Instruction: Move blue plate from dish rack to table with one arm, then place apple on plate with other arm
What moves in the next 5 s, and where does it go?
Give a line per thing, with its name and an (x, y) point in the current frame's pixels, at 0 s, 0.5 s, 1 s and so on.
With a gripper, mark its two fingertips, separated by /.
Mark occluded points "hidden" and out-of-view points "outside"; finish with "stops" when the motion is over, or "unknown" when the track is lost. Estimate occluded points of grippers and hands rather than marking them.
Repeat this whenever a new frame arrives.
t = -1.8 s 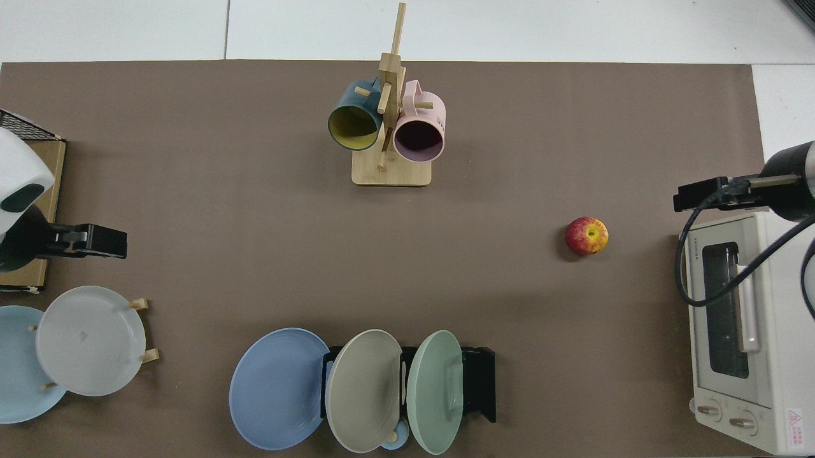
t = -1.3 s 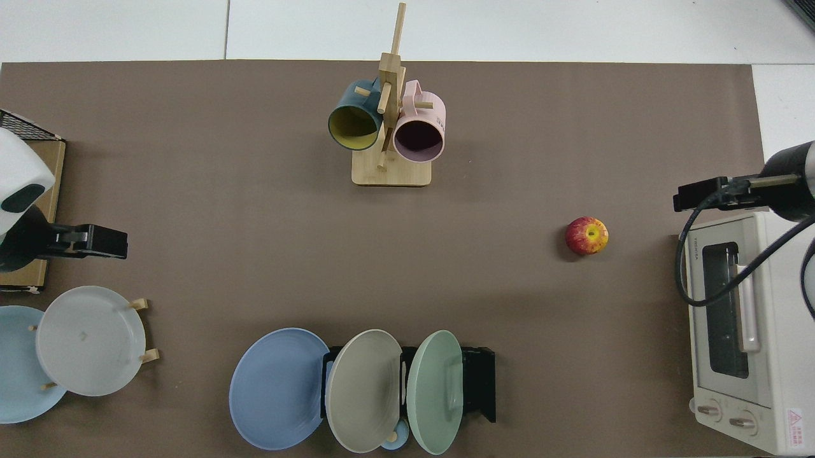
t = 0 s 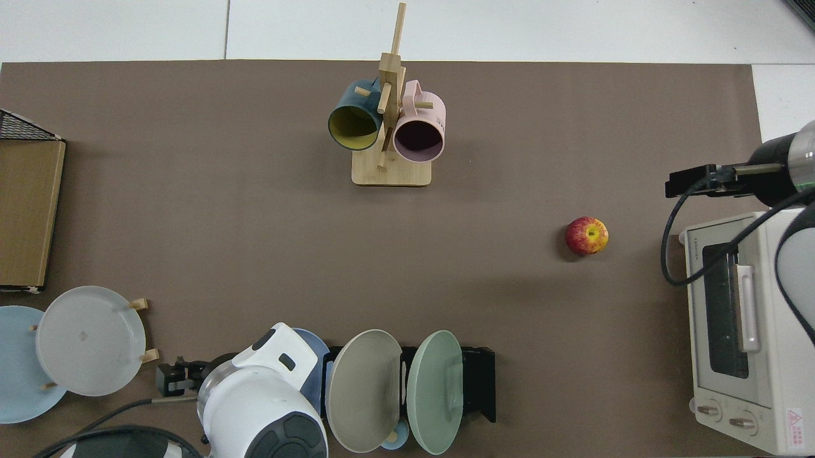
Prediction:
blue plate: (280, 388) (280, 388) (280, 388) (282, 387) (282, 383) (281, 379) (222, 297) (251, 256) (282, 241) (327, 252) (381, 268)
red apple: (587, 235) (587, 235) (587, 235) (587, 235) (587, 235) (587, 235) (595, 221) (627, 200) (644, 191) stops
robot's left gripper: (250, 361)/(186, 368) (273, 371)/(217, 377) (263, 373)/(220, 377) (248, 374)/(228, 376) (239, 377)/(232, 378) (237, 379)/(233, 379) (170, 315)/(165, 315) (185, 233)/(180, 234) (264, 247)/(261, 248) (326, 258)/(323, 258) (346, 280)/(343, 280)
robot's right gripper: (723, 186)/(661, 184) (630, 190)/(581, 186) (615, 221)/(569, 219) (613, 232)/(568, 231) (608, 237)/(564, 236) (601, 238)/(567, 238) (608, 220)/(573, 220) (638, 194)/(598, 193) (656, 192)/(613, 191) stops

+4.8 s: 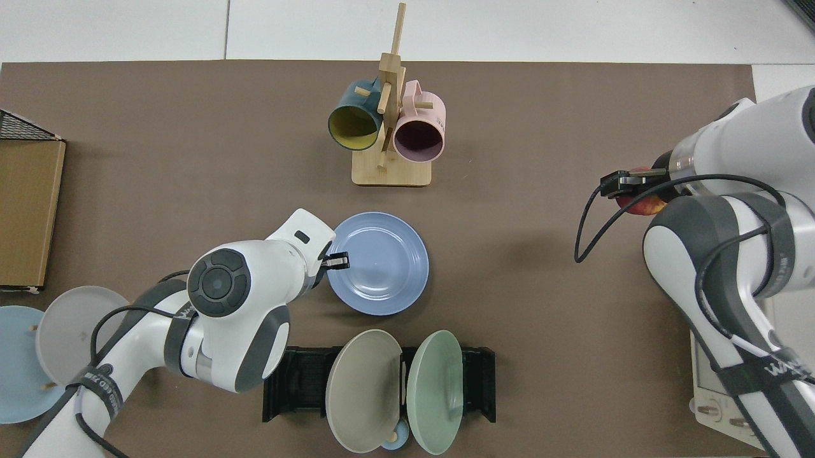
blue plate: (377, 263) (387, 274) stops
red apple: (642, 192) (633, 194) (614, 198) (565, 212) (521, 228) hidden hidden hidden hidden (393, 274) (393, 274)
robot's left gripper: (344, 274)/(341, 274) (346, 282)/(342, 283) (346, 272)/(307, 279) (258, 232)/(203, 240) (135, 225)/(62, 234) (92, 221)/(17, 232) (96, 227)/(21, 237) (94, 228)/(19, 238) (99, 233)/(25, 242) stops
robot's right gripper: (655, 194)/(613, 193) (652, 194)/(609, 194) (635, 197)/(592, 197) (587, 209)/(544, 208) (501, 248)/(459, 242) (435, 269)/(397, 259) (419, 277)/(386, 267) (418, 281)/(377, 269) (415, 257)/(366, 241) (528, 205)/(472, 197) (663, 188)/(603, 190)

